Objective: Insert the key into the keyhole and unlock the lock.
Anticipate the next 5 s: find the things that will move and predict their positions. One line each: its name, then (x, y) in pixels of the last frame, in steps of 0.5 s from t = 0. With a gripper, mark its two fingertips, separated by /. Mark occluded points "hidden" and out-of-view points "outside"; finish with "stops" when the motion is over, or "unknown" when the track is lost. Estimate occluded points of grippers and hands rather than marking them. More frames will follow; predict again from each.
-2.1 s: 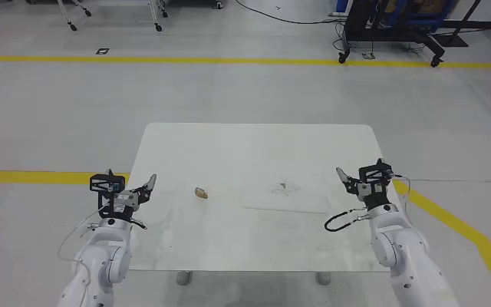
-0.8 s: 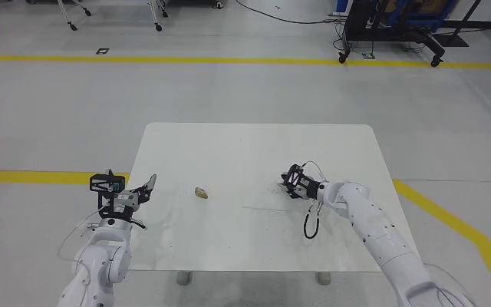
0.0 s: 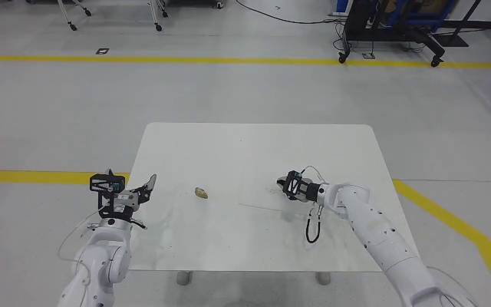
small silver key: hidden hidden hidden (278, 175) (273, 167) (264, 169) (255, 169) (252, 171) (250, 172) (250, 173) (245, 167)
robot's left gripper: (110, 171)/(160, 177) (110, 171)/(160, 177) (110, 171)/(160, 177) (142, 153)/(171, 151) (165, 147)/(187, 144) (207, 156)/(204, 163) (235, 170)/(229, 178) (245, 172)/(246, 175) (247, 173)/(249, 175) (248, 174)/(248, 174) (242, 168)/(242, 168)
robot's right gripper: (277, 183)/(277, 183) (269, 182)/(269, 182) (281, 168)/(281, 168) (279, 167)/(279, 167) (279, 160)/(279, 159) (268, 157)/(268, 157) (258, 161)/(258, 160) (255, 162)/(255, 162) (252, 164)/(252, 164) (252, 164)/(252, 164) (257, 168)/(256, 164)

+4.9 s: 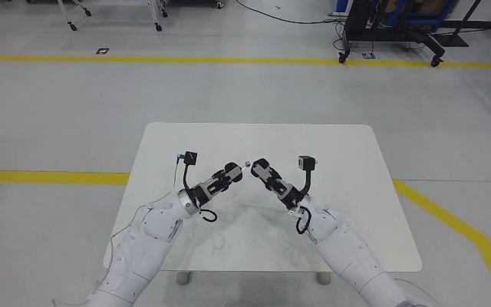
small silver key: (245, 167) (245, 167) (254, 189) (256, 195) (257, 201) (261, 200) (265, 195) stops
robot's left gripper: (242, 168)/(242, 168) (242, 169)/(242, 169) (251, 190)/(251, 190) (254, 202)/(254, 202) (254, 202)/(254, 202) (254, 202)/(254, 202) (240, 188)/(248, 200) (232, 174)/(247, 199) (230, 179)/(237, 223) (206, 174)/(214, 218) (193, 177)/(198, 211)
robot's right gripper: (256, 167)/(255, 163) (259, 170)/(258, 163) (271, 200)/(274, 179) (260, 200)/(260, 193) (258, 202)/(258, 198) (258, 205)/(258, 205) (268, 194)/(268, 194) stops

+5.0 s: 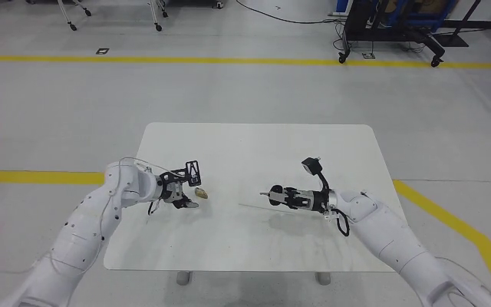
small silver key: (266, 194) (266, 194) (266, 194) (266, 194) (266, 194) (266, 194) (266, 194) (266, 194) (266, 194) (266, 194) (265, 180)
brass padlock: (201, 193) (201, 193) (201, 193) (200, 195) (200, 195) (200, 196) (200, 195) (198, 196) (199, 198) (205, 191) (214, 179)
robot's left gripper: (193, 177)/(198, 211) (201, 186)/(202, 207) (204, 198)/(204, 199) (203, 197)/(204, 198) (202, 192)/(203, 204) (203, 197)/(203, 198) (204, 196)/(204, 197) (202, 192)/(203, 201) (200, 196)/(201, 196) (207, 187)/(207, 187) (215, 179)/(215, 179)

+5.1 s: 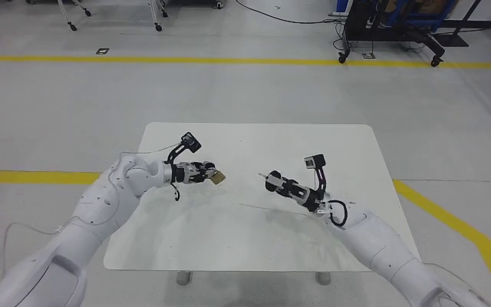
small silver key: (265, 177) (263, 167) (259, 156) (259, 154) (259, 155) (260, 159) (262, 163) (256, 170) hidden hidden hidden
brass padlock: (216, 177) (228, 178) (230, 166) (232, 162) (235, 163) (238, 167) (241, 172) (242, 173) (242, 175) (243, 178) (244, 180)
robot's left gripper: (217, 172)/(217, 173) (227, 172)/(228, 172) (233, 153)/(232, 153) (240, 158)/(239, 157) (237, 152)/(237, 152) (243, 158)/(243, 158) (249, 169)/(249, 168) (248, 169)/(248, 168) (250, 174)/(250, 174) stops
robot's right gripper: (266, 177)/(266, 177) (266, 172)/(266, 172) (262, 156)/(262, 156) (261, 156)/(261, 156) (261, 156)/(261, 156) (264, 150)/(263, 150) (264, 165)/(264, 165) (257, 171)/(257, 170) (255, 182)/(255, 181) (253, 184)/(252, 183) (252, 185)/(252, 184)

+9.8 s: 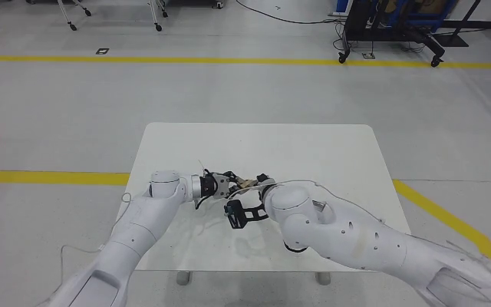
small silver key: hidden hidden hidden hidden hidden hidden (246, 174) (249, 176) (252, 177) (254, 177) (257, 177)
brass padlock: (245, 184) (245, 184) (243, 178) (241, 171) (239, 166) (239, 168) (237, 164) (236, 167) (237, 173) (237, 176) (237, 179)
robot's left gripper: (251, 183)/(251, 183) (252, 183)/(252, 182) (252, 183)/(252, 182) (240, 160)/(240, 159) (247, 162)/(247, 162) (251, 171)/(251, 170) (245, 156)/(244, 156) (245, 162)/(245, 162) (248, 171)/(248, 171) (250, 175)/(250, 175) (246, 174)/(246, 174)
robot's right gripper: (259, 183)/(259, 182) (262, 184)/(262, 183) (259, 186)/(258, 185) (257, 172)/(257, 172) (257, 176)/(257, 176) (254, 173)/(254, 173) (250, 178)/(250, 177) (250, 178)/(250, 178) (251, 180)/(252, 180) (250, 176)/(250, 176) (259, 168)/(260, 168)

